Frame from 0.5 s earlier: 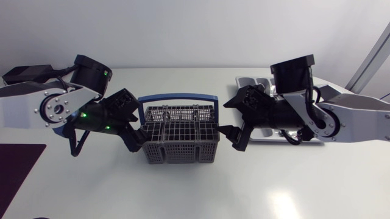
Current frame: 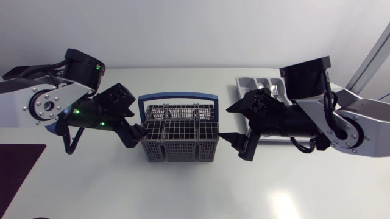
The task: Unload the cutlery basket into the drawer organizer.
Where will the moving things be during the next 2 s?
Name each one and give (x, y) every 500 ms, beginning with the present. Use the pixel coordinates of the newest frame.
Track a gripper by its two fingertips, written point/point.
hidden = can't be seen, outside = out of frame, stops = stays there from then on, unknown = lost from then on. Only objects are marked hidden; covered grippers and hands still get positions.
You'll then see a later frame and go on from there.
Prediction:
robot's left gripper: (134, 119)/(149, 139) (123, 106)/(142, 128) (87, 100)/(114, 113) (71, 106)/(100, 115) (45, 109)/(79, 113)
robot's right gripper: (217, 137)/(227, 111) (225, 131)/(238, 104) (266, 116)/(293, 91) (301, 112)/(337, 98) (312, 119)/(351, 109)

